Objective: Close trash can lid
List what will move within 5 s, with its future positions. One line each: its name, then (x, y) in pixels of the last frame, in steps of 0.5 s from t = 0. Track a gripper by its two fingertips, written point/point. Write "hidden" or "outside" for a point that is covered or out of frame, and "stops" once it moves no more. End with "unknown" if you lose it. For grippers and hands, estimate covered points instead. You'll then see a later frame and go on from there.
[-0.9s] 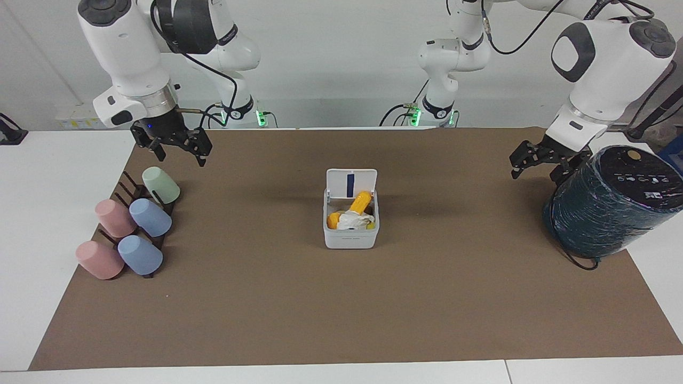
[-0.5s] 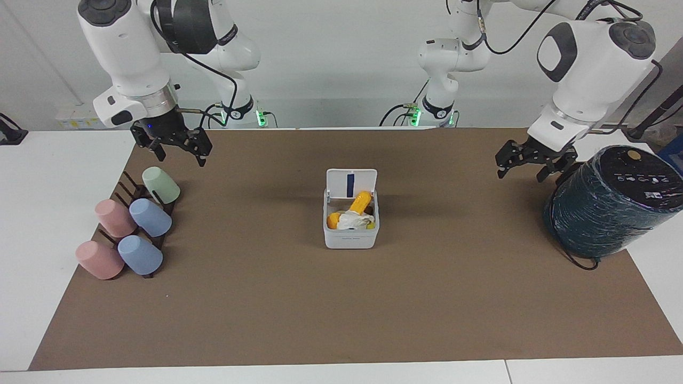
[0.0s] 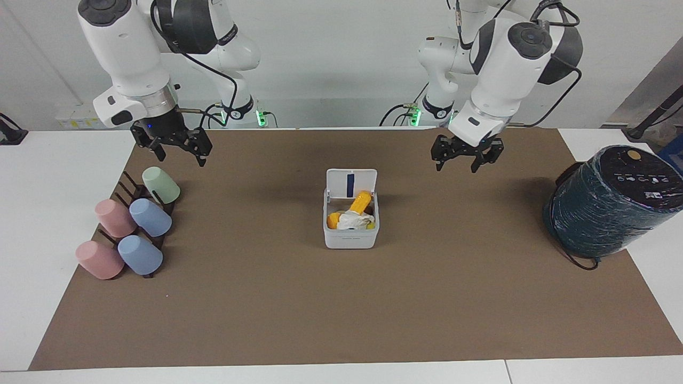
white trash can lid: (351, 183) (351, 183) (351, 183) (351, 183) (351, 185) (350, 193) (350, 204) stops
robot's left gripper: (441, 169)/(474, 171) (414, 160)/(432, 161) (400, 153)/(406, 153) (363, 152)/(364, 152) (354, 169)/(355, 169) (356, 195)/(357, 195) (355, 211)/(355, 211) (351, 225)/(352, 225) (351, 226)/(351, 226) (394, 221)/(394, 220) (488, 208)/(488, 208)

